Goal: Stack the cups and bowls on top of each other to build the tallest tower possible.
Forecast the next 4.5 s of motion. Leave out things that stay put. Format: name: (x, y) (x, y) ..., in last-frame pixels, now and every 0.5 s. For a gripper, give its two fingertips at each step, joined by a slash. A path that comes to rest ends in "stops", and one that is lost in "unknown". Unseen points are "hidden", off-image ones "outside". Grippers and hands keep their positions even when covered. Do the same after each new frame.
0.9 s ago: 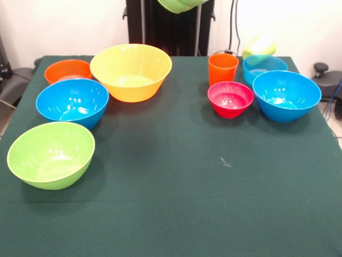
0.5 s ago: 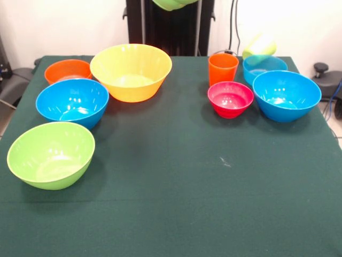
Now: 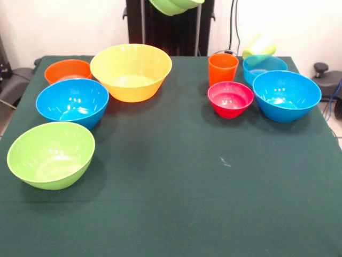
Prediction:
small green ridged bowl: (177, 0) (187, 11) (194, 35) (198, 50) (210, 58) (216, 69) (202, 76) (188, 86) (188, 102) (194, 105)
gripper: outside (172, 12)/(172, 12) (179, 38)/(179, 38) (182, 54)/(182, 54) (196, 63)/(196, 63) (203, 74)/(203, 74) (190, 80)/(190, 80) (170, 90)/(170, 90) (171, 107)/(171, 107) (179, 110)/(179, 110)

